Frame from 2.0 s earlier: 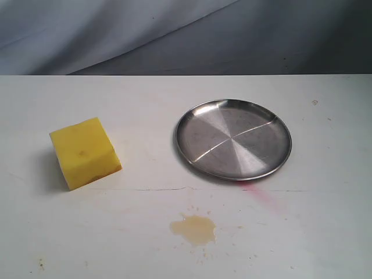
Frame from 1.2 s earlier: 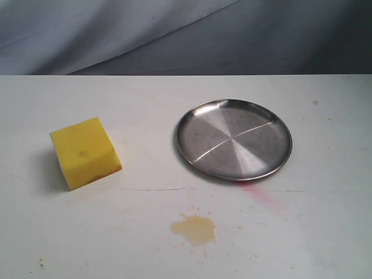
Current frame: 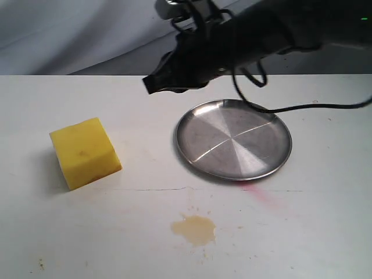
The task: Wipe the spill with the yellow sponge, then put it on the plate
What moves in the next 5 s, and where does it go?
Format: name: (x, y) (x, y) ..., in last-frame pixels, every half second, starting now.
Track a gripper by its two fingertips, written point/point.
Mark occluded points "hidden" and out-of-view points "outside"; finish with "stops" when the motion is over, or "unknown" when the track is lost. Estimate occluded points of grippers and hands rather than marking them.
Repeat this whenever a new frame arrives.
yellow sponge: (85, 153) (85, 153) (85, 153) (85, 150) (112, 144) (160, 189) (168, 220) (172, 226) (234, 233) (251, 231) (254, 227)
robot's right gripper: (149, 82)/(149, 82) (92, 117)/(120, 107) (83, 148)/(116, 137) (88, 149)/(101, 146) (108, 130)/(120, 125) (205, 223)/(215, 218) (190, 235)/(195, 233) (173, 231)/(178, 228) (262, 238)/(267, 237) (161, 224)/(165, 222) (171, 225)/(176, 222)

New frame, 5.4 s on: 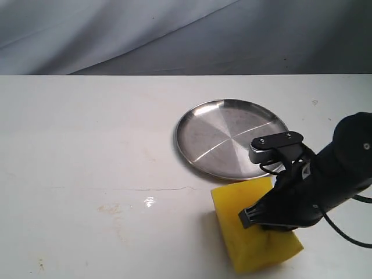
yellow sponge: (256, 224) (146, 219) (144, 147) (199, 111) (228, 108) (151, 210) (151, 217) (125, 220) (123, 215) (184, 219) (243, 184)
robot's right gripper: (264, 226)/(268, 225) (157, 223)/(161, 221) (140, 138)/(144, 138) (210, 108)/(214, 108) (233, 107)/(236, 107) (159, 204)/(163, 201) (157, 226)/(159, 223) (114, 226)/(117, 223) (111, 210)/(114, 207) (199, 219)/(202, 215) (262, 219)/(264, 216)

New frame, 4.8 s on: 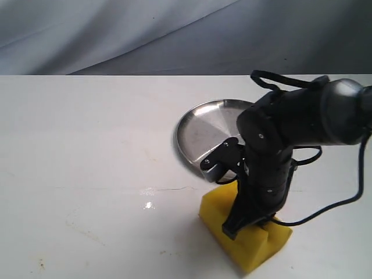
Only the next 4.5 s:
yellow sponge: (245, 226) (239, 120) (236, 104) (227, 124) (226, 129) stops
robot's right gripper: (257, 227)/(260, 224) (250, 120)/(253, 118) (238, 104)/(241, 103) (237, 124)/(245, 124) (227, 114)/(257, 116) (313, 73)/(313, 73) outside outside stops

